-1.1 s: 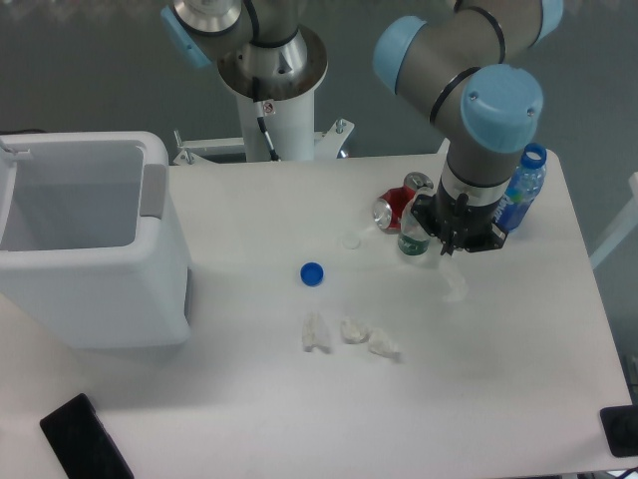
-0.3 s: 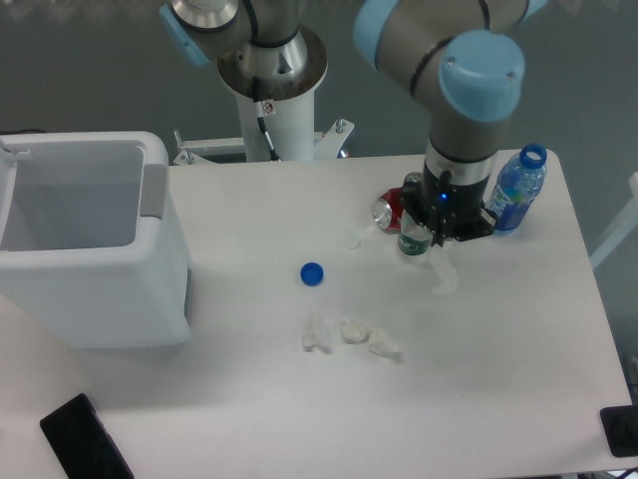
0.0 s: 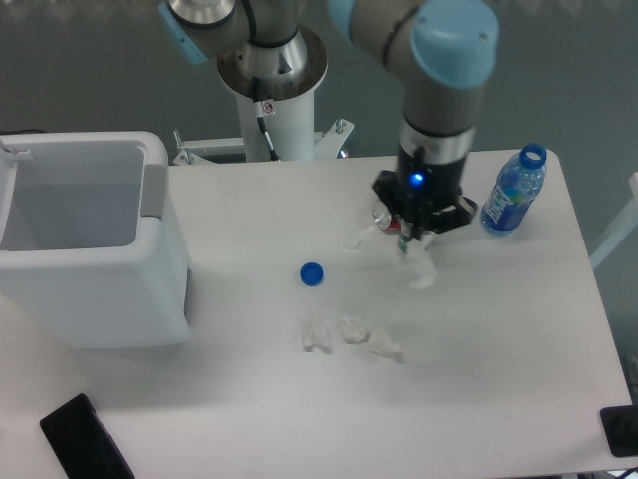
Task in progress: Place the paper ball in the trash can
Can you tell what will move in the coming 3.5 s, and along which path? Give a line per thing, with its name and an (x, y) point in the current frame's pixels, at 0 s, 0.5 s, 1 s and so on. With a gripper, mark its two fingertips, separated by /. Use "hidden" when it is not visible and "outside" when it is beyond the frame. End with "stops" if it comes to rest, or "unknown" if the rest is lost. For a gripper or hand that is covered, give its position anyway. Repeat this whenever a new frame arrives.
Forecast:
crumpled white paper: (421, 263) (318, 243) (204, 216) (126, 189) (81, 200) hidden hidden hidden
gripper: (417, 239)/(417, 239) (315, 229)/(315, 229) (206, 201)/(206, 201) (120, 178)/(119, 178) (100, 182)/(72, 162) (116, 183)/(59, 142) (232, 202)/(174, 171) (368, 233)/(309, 207)

